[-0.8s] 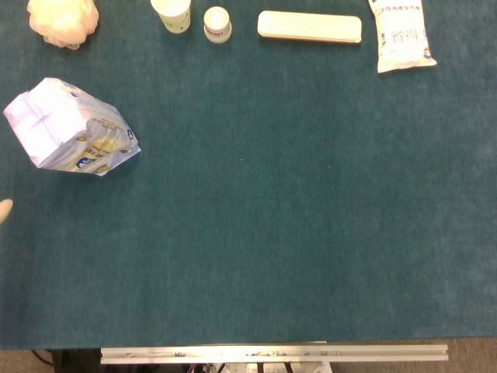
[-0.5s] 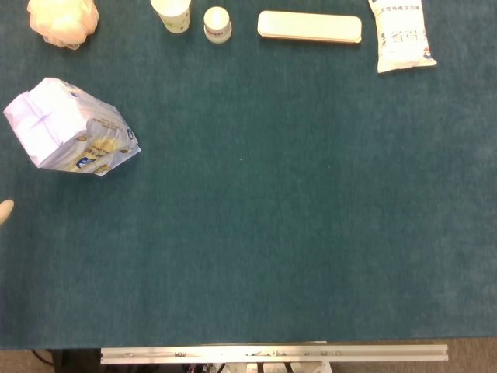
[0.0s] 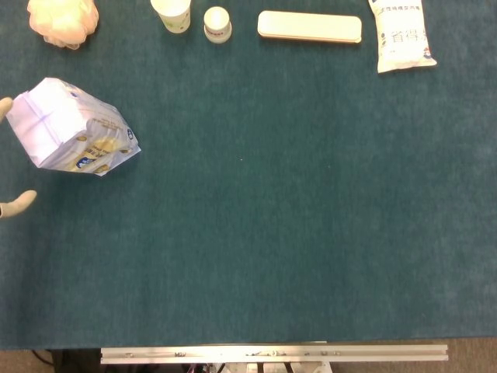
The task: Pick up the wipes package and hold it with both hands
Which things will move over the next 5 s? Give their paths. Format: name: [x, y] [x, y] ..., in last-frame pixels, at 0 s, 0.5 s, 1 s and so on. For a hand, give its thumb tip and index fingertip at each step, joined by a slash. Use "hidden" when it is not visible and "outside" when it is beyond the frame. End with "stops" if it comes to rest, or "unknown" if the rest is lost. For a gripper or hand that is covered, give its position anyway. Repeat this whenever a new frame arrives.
lavender wipes package: [75, 128] [75, 128] [77, 128] [79, 128] [86, 132] [112, 141] [160, 152] [195, 158] [216, 161] [222, 167] [225, 167]
left robot hand: [34, 193]/[10, 100] [76, 180]/[64, 83] [75, 164]/[62, 69] [76, 152]/[64, 62] [88, 155]/[81, 83] [107, 152]/[97, 97] [139, 165]/[132, 104] [164, 170]/[160, 106] [181, 174]/[179, 109] [188, 183]/[189, 117] [179, 188]/[179, 107]
right robot hand: outside outside outside outside outside outside [416, 193]/[409, 92] [337, 200]/[323, 98] [295, 207]/[278, 104] [278, 210]/[252, 118] [277, 207]/[245, 127]

